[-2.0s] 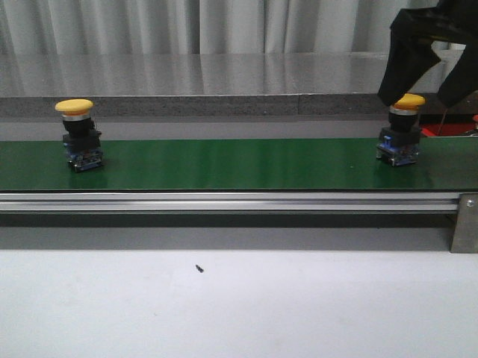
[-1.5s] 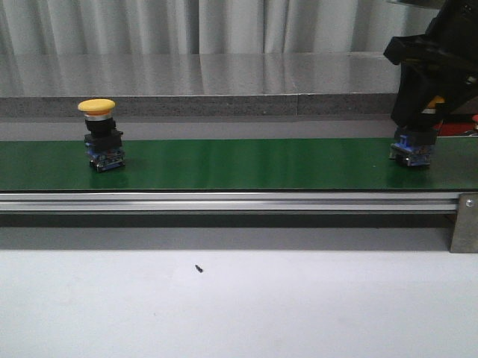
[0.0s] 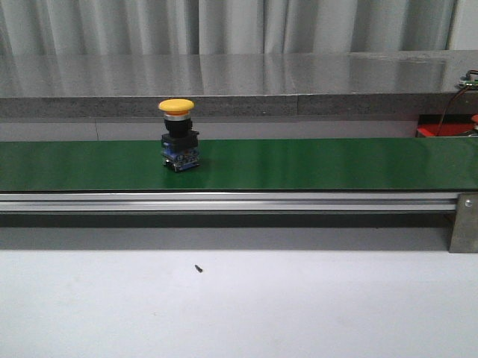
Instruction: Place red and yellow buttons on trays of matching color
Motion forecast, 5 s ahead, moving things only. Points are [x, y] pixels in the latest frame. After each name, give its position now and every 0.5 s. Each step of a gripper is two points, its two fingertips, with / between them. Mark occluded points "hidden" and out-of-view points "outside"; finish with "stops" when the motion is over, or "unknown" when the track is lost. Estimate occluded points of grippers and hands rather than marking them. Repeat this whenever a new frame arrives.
yellow push button: [178, 135] [205, 135] [231, 134] [256, 134] [281, 134] [308, 133] [329, 133] [358, 122] hidden hidden hidden
robot's right gripper: outside outside outside outside [413, 65]/[455, 69] [335, 113]/[371, 112] [317, 122]/[350, 119] [336, 119]/[359, 116] outside outside outside

